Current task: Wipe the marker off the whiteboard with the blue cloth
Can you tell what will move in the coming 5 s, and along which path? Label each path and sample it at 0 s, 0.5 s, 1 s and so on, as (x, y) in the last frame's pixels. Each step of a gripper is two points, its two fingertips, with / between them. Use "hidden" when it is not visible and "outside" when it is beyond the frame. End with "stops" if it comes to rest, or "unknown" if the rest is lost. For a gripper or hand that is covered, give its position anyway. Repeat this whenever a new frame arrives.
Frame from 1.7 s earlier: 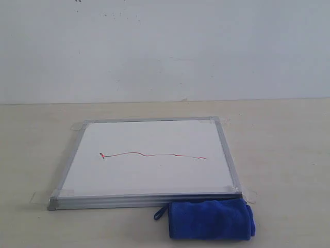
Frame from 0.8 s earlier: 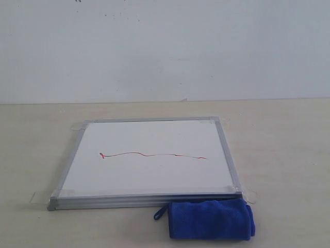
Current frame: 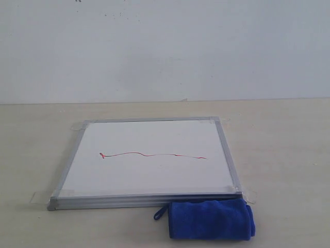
blue cloth: (211, 220) (211, 220) (211, 220) (211, 220) (211, 220) (211, 220) (211, 220) (211, 220) (209, 213) (200, 180) (191, 147)
robot's right gripper: outside outside outside outside (290, 173)/(290, 173) (228, 218)/(233, 188) (223, 239)/(221, 207) outside/(220, 206) outside/(220, 205) (219, 229)/(219, 218) (205, 184)/(209, 175)

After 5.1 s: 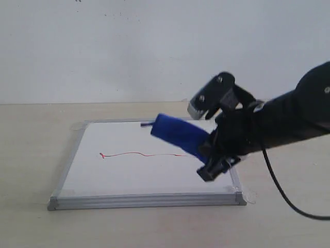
blue cloth: (189, 141) (218, 127) (214, 132) (206, 140) (189, 148) (199, 144) (178, 147) (179, 147) (180, 146) (185, 145) (169, 148)
robot's right gripper: (198, 154)/(204, 146) (223, 131)/(231, 127) (211, 133)/(218, 131) (205, 153)/(212, 150) (186, 160)/(193, 157) (198, 155)/(206, 153) (175, 162)/(182, 158) (182, 157)/(189, 154) (152, 174)/(158, 169) (189, 155)/(196, 151) (145, 167)/(152, 163)

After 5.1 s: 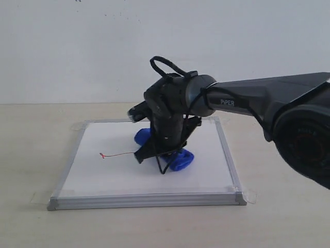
blue cloth: (164, 149) (137, 151) (149, 147) (160, 142) (163, 139) (143, 144) (135, 143) (143, 137) (145, 137) (140, 139) (123, 144)
robot's right gripper: (158, 161)/(164, 157) (135, 162)/(142, 158) (185, 148)/(192, 145) (128, 158)/(136, 155) (153, 149)/(160, 147) (151, 154)/(158, 151) (123, 155)/(131, 152) (131, 152)/(138, 148) (148, 145)/(155, 142) (102, 156)/(110, 152) (148, 145)/(155, 141)

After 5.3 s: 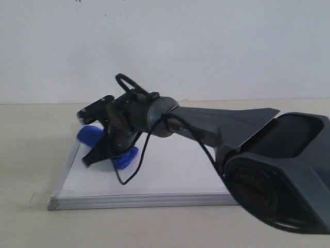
blue cloth: (107, 147) (139, 137) (121, 154) (112, 147) (107, 141) (109, 137) (111, 132) (107, 133) (93, 142) (96, 146) (109, 141)
robot's right gripper: (108, 156)/(115, 151) (138, 146)/(144, 141) (122, 160)/(128, 154) (115, 141)/(121, 135) (94, 156)/(101, 151) (112, 146)/(118, 142) (77, 159)/(84, 154) (92, 146)/(99, 142) (116, 141)/(122, 137) (118, 143)/(124, 137) (129, 155)/(135, 149)

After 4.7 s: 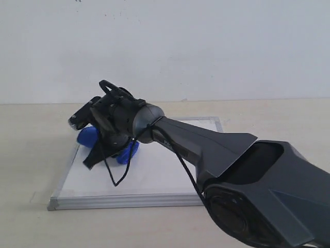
blue cloth: (108, 145) (110, 138) (111, 132) (142, 146) (204, 127) (261, 125) (256, 137) (252, 148) (249, 153) (247, 153) (246, 155)
robot's right gripper: (112, 153)/(117, 147) (131, 149)/(137, 143) (114, 137)/(121, 131) (144, 151)/(150, 143) (203, 135)/(211, 129) (254, 133)/(264, 130) (248, 153)/(257, 152) (243, 162)/(252, 161) (242, 161)/(251, 160) (236, 160)/(256, 159) (230, 160)/(260, 160)

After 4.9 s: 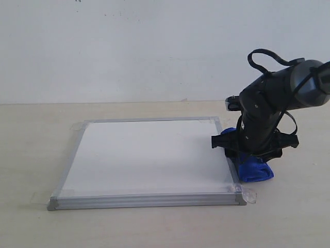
robot's right gripper: (231, 160)/(260, 160) (235, 146)/(250, 145) (239, 157)/(239, 157) (247, 134)/(247, 134) (258, 144)/(258, 144) (263, 144)/(263, 144) (265, 145)/(265, 145) (280, 150)/(280, 150) outside outside outside

